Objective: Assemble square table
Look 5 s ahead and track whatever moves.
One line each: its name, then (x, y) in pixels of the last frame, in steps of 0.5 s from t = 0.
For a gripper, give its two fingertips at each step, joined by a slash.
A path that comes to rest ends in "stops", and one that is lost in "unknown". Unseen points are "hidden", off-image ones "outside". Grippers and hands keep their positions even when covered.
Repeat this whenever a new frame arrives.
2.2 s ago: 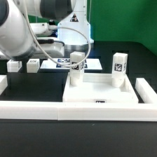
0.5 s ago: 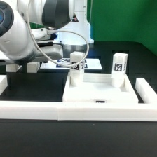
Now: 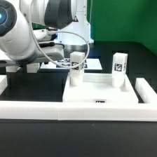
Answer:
white table leg with tags: (33, 65) (35, 65) (39, 64) (41, 60) (42, 55) (57, 46) (76, 35) (95, 30) (113, 46) (125, 59) (126, 67)
gripper: (23, 65)/(43, 63) (30, 65)/(39, 64) (30, 65)/(39, 64) (37, 55)/(46, 53) (35, 59)/(44, 57) (34, 24)/(46, 22) (35, 23)/(47, 21) (91, 16)/(105, 16) (84, 19)/(98, 19) (118, 50)/(131, 49) (119, 54)/(133, 53)

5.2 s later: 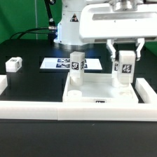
white table leg with tags: (126, 70) (125, 72) (126, 73) (126, 74) (126, 74) (127, 73) (125, 80) (132, 82) (139, 82) stops
white square tabletop with legs: (100, 90) (100, 90) (100, 90) (99, 90) (99, 90) (99, 90) (98, 90) (105, 92) (113, 93) (114, 93) (114, 93)
gripper: (120, 59)/(134, 59) (119, 62)/(132, 62) (123, 65)/(136, 65) (120, 65)/(133, 65) (119, 65)/(133, 65) (118, 65)/(132, 64) (118, 71)/(131, 71) (127, 73)/(141, 73) (128, 73)/(142, 73) (134, 75)/(148, 74) (134, 76)/(149, 76)

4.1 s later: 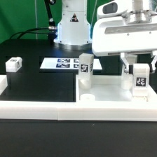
gripper: (132, 73)/(146, 72) (134, 75)/(149, 75) (129, 76)/(153, 76) (125, 77)/(156, 76) (125, 77)/(156, 77) (122, 71)/(154, 70) (118, 69)/(149, 69) (118, 72)/(151, 74) (118, 75)/(150, 77) (127, 75)/(140, 78) (131, 77)/(141, 82)

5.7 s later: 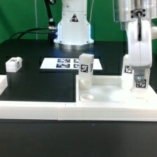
gripper: (139, 77)/(140, 81) (139, 74)/(151, 83) (131, 74)/(154, 82) (128, 75)/outside (131, 76)/(155, 78) (135, 76)/(149, 77) (136, 76)/(149, 78) (136, 76)/(148, 78) (141, 75)/(143, 79) (142, 76)/(143, 80) (135, 75)/(153, 82)

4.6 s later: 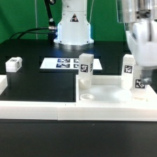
gripper: (141, 75)/(146, 82) (133, 75)/(155, 82) (125, 77)/(156, 79) (132, 77)/(148, 79) (133, 77)/(140, 81) (141, 77)/(138, 81) (141, 75)/(141, 82) (133, 76)/(150, 81) (124, 78)/(152, 81) (132, 79)/(143, 81) (135, 78)/(140, 82)

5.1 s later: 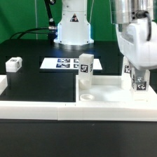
gripper: (136, 78)/(139, 82) (144, 80)/(138, 83) (145, 79)/(136, 84) (139, 79)/(148, 83) (135, 81)/outside (136, 83)/(147, 86) (138, 82)/(143, 86) (143, 83)/(139, 87) (143, 78)/(148, 87) (135, 79)/(154, 86) (130, 81)/outside

